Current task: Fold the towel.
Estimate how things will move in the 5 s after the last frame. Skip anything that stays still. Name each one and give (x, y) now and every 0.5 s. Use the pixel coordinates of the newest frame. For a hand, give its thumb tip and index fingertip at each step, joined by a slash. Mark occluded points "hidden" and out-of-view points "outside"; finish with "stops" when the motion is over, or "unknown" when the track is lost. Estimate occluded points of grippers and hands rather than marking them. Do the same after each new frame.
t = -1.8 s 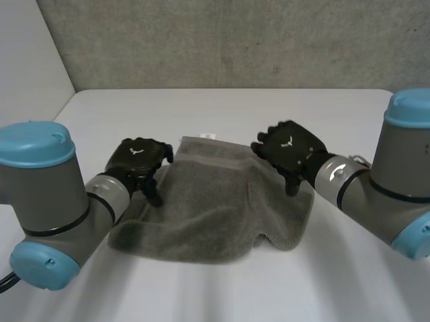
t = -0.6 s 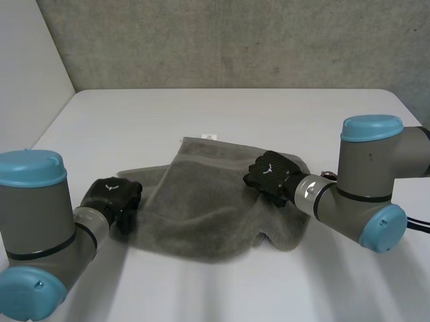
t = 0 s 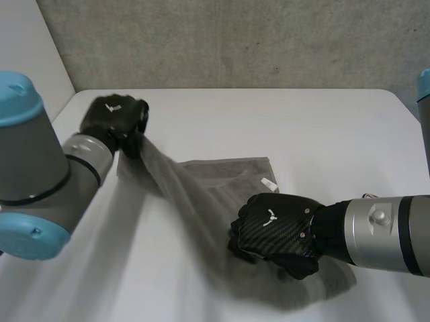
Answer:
grey towel: (232, 221) (242, 238) (245, 240) (223, 98) (217, 88) (225, 178) (227, 180) (228, 181) (249, 187) (269, 193) (269, 193)
left hand: (133, 154)/(142, 135) (142, 211)/(152, 195) (144, 210)/(157, 188) outside outside (150, 210)/(166, 185) (152, 212)/(169, 186) (155, 214)/(171, 188) (172, 226)/(194, 183) (189, 237)/(217, 178) (233, 264)/(257, 204)
right hand: (286, 274)/(239, 254) (259, 214)/(224, 184) (204, 217)/(178, 174) (236, 100)/(218, 70) (252, 108)/(234, 85) (256, 207)/(233, 185) (268, 210)/(249, 185) (279, 213)/(265, 185) (312, 192)/(299, 171) (344, 171)/(333, 157) (342, 178)/(330, 163)

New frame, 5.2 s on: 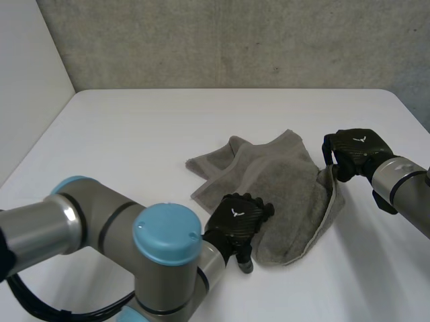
grey towel: (269, 193) (269, 193) (233, 188) (196, 183) (176, 184) (181, 196) (179, 96) (194, 146) (201, 173) stops
left hand: (248, 270)/(271, 213) (257, 263)/(272, 229) (210, 205)/(224, 176) (163, 147)/(175, 123) (129, 126)/(141, 104) (116, 160)/(129, 139) (96, 52)/(103, 32) (117, 170)/(131, 147) (127, 207)/(144, 180) (125, 208)/(142, 179) (115, 211)/(133, 175)
right hand: (341, 179)/(330, 165) (341, 181)/(329, 167) (328, 159)/(315, 144) (315, 137)/(301, 120) (288, 138)/(273, 121) (238, 175)/(226, 157) (264, 76)/(252, 52) (281, 180)/(259, 157) (291, 220)/(268, 185) (309, 228)/(295, 212) (339, 201)/(327, 182)

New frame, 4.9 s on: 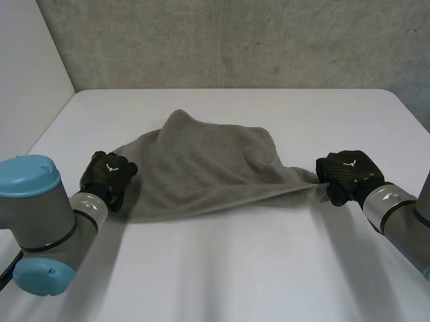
grey towel: (202, 172) (202, 172) (202, 172) (202, 172) (202, 172) (204, 169) (232, 142) (228, 173) (215, 50) (208, 154) (213, 162)
left hand: (116, 209)/(133, 174) (112, 219)/(133, 176) (109, 220)/(129, 178) (105, 221)/(126, 180) (101, 223)/(122, 182) (99, 204)/(113, 183) (80, 154)/(92, 136) (82, 131)/(93, 113) outside (92, 188)/(105, 169) (101, 183)/(113, 156)
right hand: (337, 203)/(324, 184) (350, 194)/(338, 176) (349, 195)/(337, 177) (348, 195)/(336, 178) (347, 196)/(335, 178) (348, 196)/(335, 178) (384, 120)/(370, 97) (368, 138)/(349, 122) outside (334, 172)/(314, 151) (333, 171)/(313, 145)

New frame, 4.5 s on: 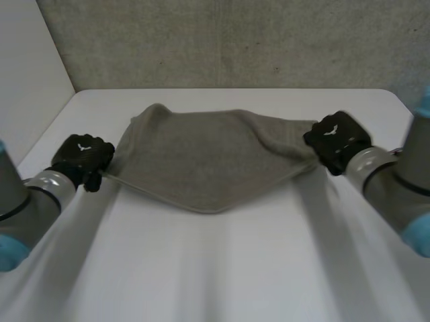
grey towel: (208, 154) (213, 162) (218, 169) (223, 176) (223, 176) (224, 176) (273, 184) (264, 190) (254, 192) (256, 192) (232, 193)
left hand: (92, 188)/(105, 169) (101, 183)/(113, 156) (109, 177)/(122, 143) (118, 172)/(130, 129) (115, 184)/(128, 128) (116, 191)/(131, 133) (114, 190)/(128, 130) (122, 184)/(135, 121) (135, 183)/(151, 119) (145, 189)/(162, 126) (139, 176)/(151, 110)
right hand: (334, 172)/(314, 151) (333, 171)/(313, 145) (333, 170)/(312, 138) (333, 169)/(311, 132) (348, 197)/(327, 147) (356, 203)/(342, 180) outside (219, 225)/(192, 199) (274, 203)/(247, 164) (325, 204)/(305, 173) (248, 225)/(226, 200)

